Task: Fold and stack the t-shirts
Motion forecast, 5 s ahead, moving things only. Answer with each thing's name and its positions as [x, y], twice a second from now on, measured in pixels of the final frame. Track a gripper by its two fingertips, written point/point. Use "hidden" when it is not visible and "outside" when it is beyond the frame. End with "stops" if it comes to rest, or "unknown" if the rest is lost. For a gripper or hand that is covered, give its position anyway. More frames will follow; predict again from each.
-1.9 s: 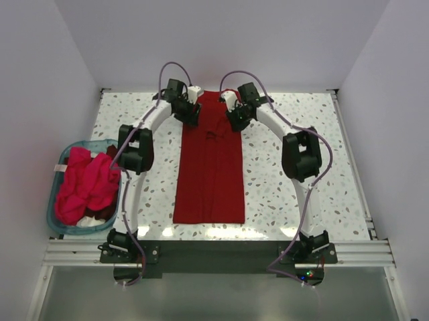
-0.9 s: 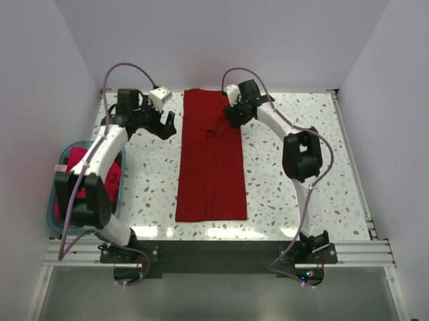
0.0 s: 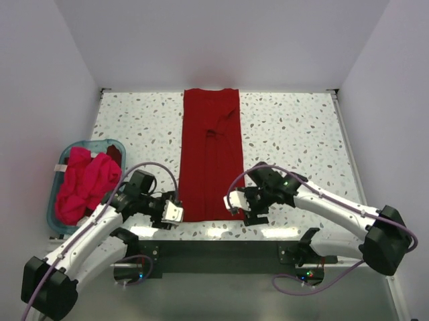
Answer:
dark red t-shirt: [211, 158] [211, 158] [212, 159] [213, 158] [214, 152] [213, 145] [214, 142] stops
robot's left gripper: [180, 205]/[176, 224] [183, 211]/[179, 224] [184, 214]/[183, 217] [186, 221]/[186, 221] [186, 184]/[186, 184] [188, 151]/[188, 151] [190, 143]/[190, 143] [174, 123]/[177, 134] [180, 167]/[181, 178] [184, 174]/[183, 186] [184, 177]/[184, 177]
robot's right gripper: [249, 223]/[242, 204] [247, 224]/[242, 214] [237, 213]/[236, 212] [235, 224]/[235, 224] [235, 189]/[235, 188] [233, 155]/[233, 155] [233, 147]/[233, 146] [240, 147]/[239, 136] [240, 185]/[239, 178] [239, 186]/[238, 179] [239, 180]/[239, 180]

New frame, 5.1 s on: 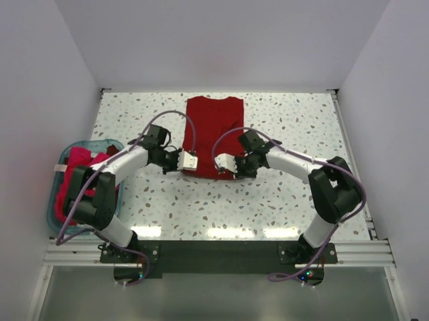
dark red t-shirt: [214, 138] [215, 146] [216, 178] [215, 176] [214, 169] [213, 166] [213, 169] [210, 164] [209, 161] [209, 161] [205, 155]
robot's left gripper: [184, 169]/[184, 169] [183, 157]/[183, 157] [179, 179]/[179, 179] [182, 153]/[182, 153] [185, 139]/[185, 139] [189, 144]/[189, 144] [186, 147]/[186, 147] [183, 143]/[183, 143] [166, 129]/[173, 133] [198, 142]/[216, 151] [196, 158]/[215, 163]
robot's right gripper: [240, 176]/[240, 176] [245, 166]/[245, 166] [254, 188]/[254, 188] [249, 164]/[249, 164] [244, 145]/[244, 144] [243, 150]/[243, 150] [242, 150]/[242, 150] [237, 142]/[237, 142] [233, 136]/[242, 123] [266, 120]/[283, 110] [271, 136]/[289, 126]

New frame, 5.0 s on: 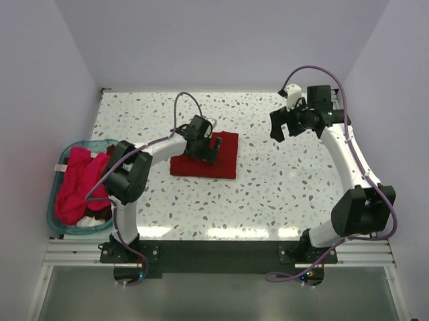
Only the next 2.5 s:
dark red t-shirt: [205, 155] [159, 125] [140, 114] [130, 111] [120, 112] [114, 112]
robot's left gripper: [194, 155]/[213, 160] [142, 122]/[161, 124] [123, 113]/[142, 116] [114, 105]/[132, 113] [131, 61]/[155, 75] [157, 152]/[176, 163]
robot's right gripper: [271, 136]/[289, 125] [270, 135]/[289, 126] [270, 132]/[288, 122] [269, 130]/[287, 120] [271, 127]/[290, 116] [273, 164]/[292, 154]

